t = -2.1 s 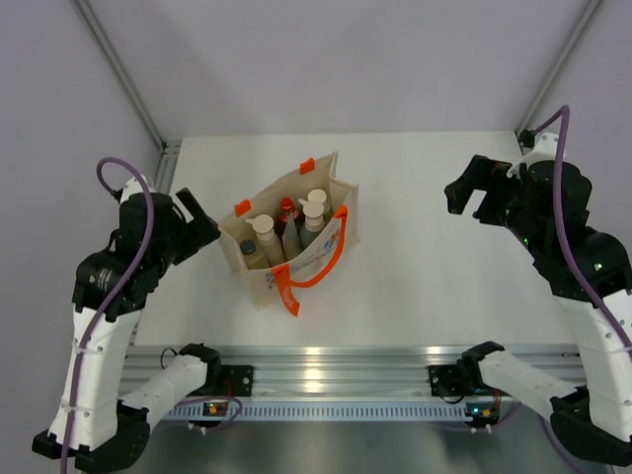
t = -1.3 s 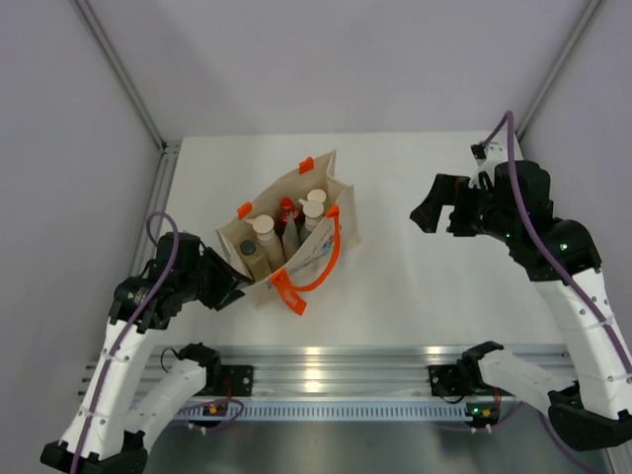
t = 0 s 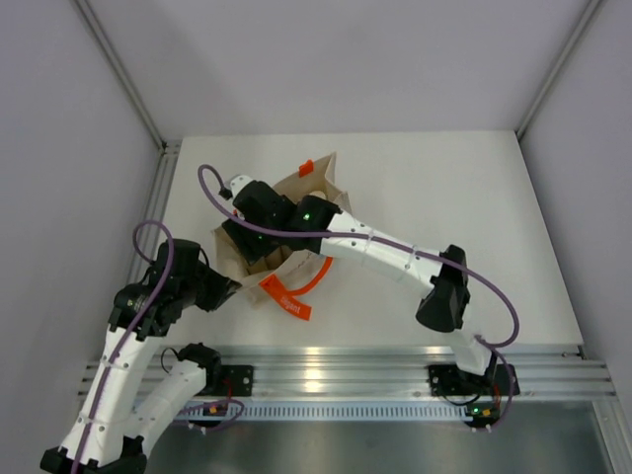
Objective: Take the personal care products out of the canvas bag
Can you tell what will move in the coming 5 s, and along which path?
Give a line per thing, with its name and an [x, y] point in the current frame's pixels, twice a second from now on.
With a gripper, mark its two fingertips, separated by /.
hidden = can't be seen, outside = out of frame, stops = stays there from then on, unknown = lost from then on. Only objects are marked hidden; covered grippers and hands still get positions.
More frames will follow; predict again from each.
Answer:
clear bottle with dark cap: [256, 260] [256, 260] [256, 260] [255, 257] [258, 240] [314, 201] [427, 193] [426, 243] stops
right gripper: [240, 249]/[258, 262] [240, 252]/[255, 264] [240, 253]/[254, 262] [240, 250]/[253, 256] [242, 229]/[257, 236] [304, 189]/[321, 193] [420, 184]/[437, 185] [418, 234]/[439, 234] [384, 240]/[412, 237] [305, 239]/[328, 229] [264, 243]/[283, 228]

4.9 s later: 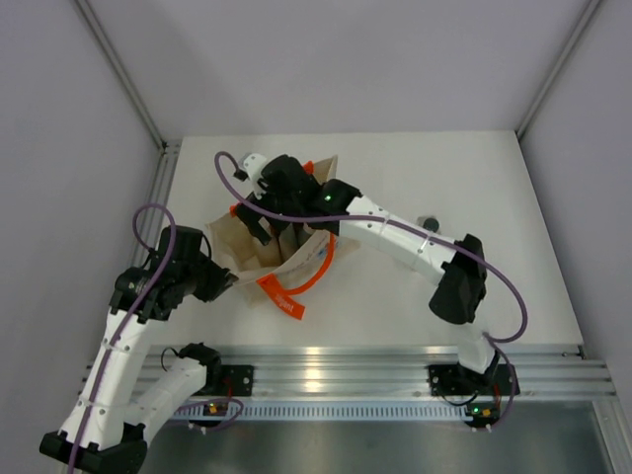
beige pump bottle: [266, 245] [266, 245] [266, 245] [265, 244] [265, 239] [275, 223] [325, 205] [380, 237] [404, 263] stops
right gripper: [265, 243]/[283, 227] [260, 243]/[277, 231] [259, 237]/[271, 232] [258, 238]/[270, 232] [257, 232]/[270, 227] [266, 205]/[283, 203] [319, 191]/[339, 191] [372, 229]/[389, 229] [399, 256]/[416, 256] [384, 246]/[402, 246] [346, 214]/[369, 214]

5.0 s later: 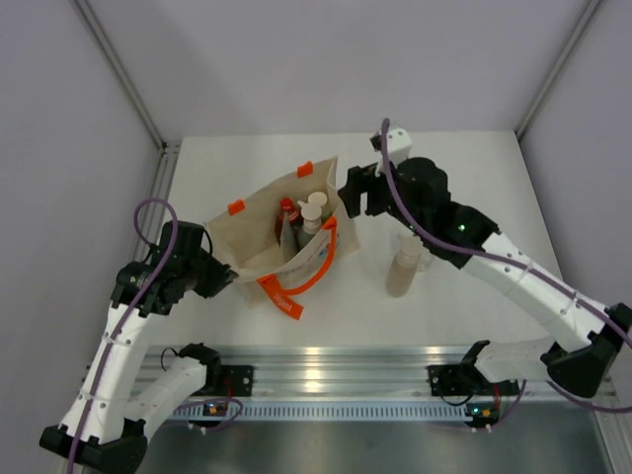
white squeeze tube: [288, 242] [288, 242] [290, 246] [291, 247] [287, 247] [278, 224] [314, 200] [443, 176] [487, 238] [478, 246] [476, 245]
right gripper: [350, 213]/[373, 213] [287, 233]/[308, 231] [276, 243]/[299, 239] [280, 244]/[294, 242] [282, 244]/[289, 243] [281, 220]/[288, 221] [320, 189]/[327, 193] [453, 169]/[459, 174] [489, 225]/[496, 229] [472, 231]/[484, 236] [417, 213]/[437, 216]

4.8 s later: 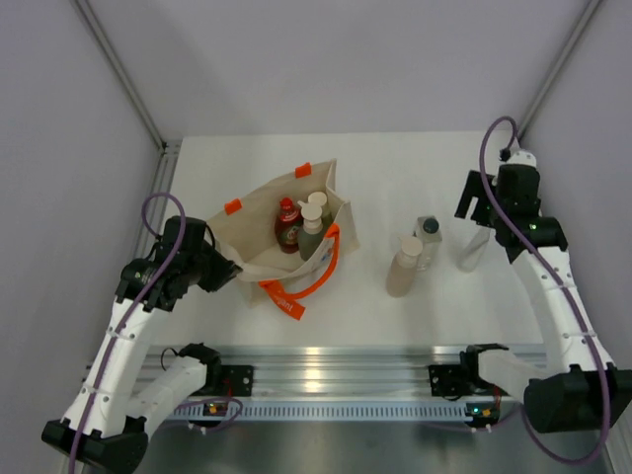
dark green pump bottle: [311, 232] [311, 232] [311, 232] [312, 234] [312, 234] [312, 233] [314, 225] [332, 213] [376, 222] [432, 240] [458, 269]
right gripper: [459, 216]/[478, 223] [330, 206]/[353, 201] [304, 224]/[327, 211] [301, 227]/[323, 214] [305, 223]/[321, 216] [306, 221]/[320, 215] [307, 209]/[322, 204] [329, 194]/[347, 193] [375, 206]/[394, 209] [435, 229]/[452, 235] [452, 249]/[471, 253]

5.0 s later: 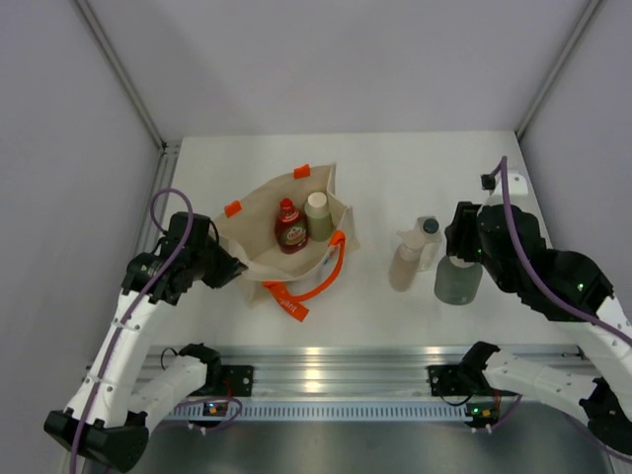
light green bottle with white cap: [319, 216] [319, 216] [319, 216] [319, 216] [319, 216] [320, 216] [321, 215] [321, 215] [321, 214] [320, 204] [319, 190]
right gripper: [452, 251]/[472, 255] [444, 268]/[463, 271] [436, 244]/[458, 251] [345, 209]/[372, 205] [304, 216]/[333, 210] [302, 211]/[331, 207] [305, 211]/[331, 206] [308, 210]/[329, 206] [309, 209]/[329, 205] [310, 198]/[330, 193] [314, 183]/[336, 181]

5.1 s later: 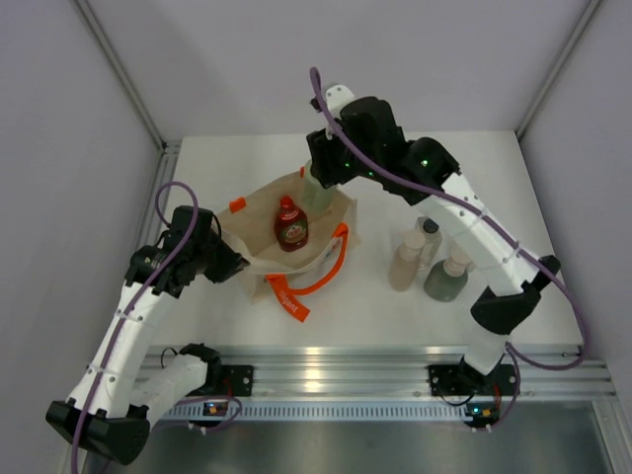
light green bottle with white cap: [319, 187] [354, 200] [388, 259] [391, 301] [388, 307] stops
right gripper: [316, 180]/[338, 178] [357, 190]/[376, 199] [386, 247]/[404, 257] [391, 294]/[406, 305] [387, 298]/[405, 307] [375, 282]/[401, 280] [306, 236]/[328, 229] [277, 225]/[299, 218] [277, 215]/[305, 228] [281, 218]/[310, 233] [279, 221]/[304, 230]

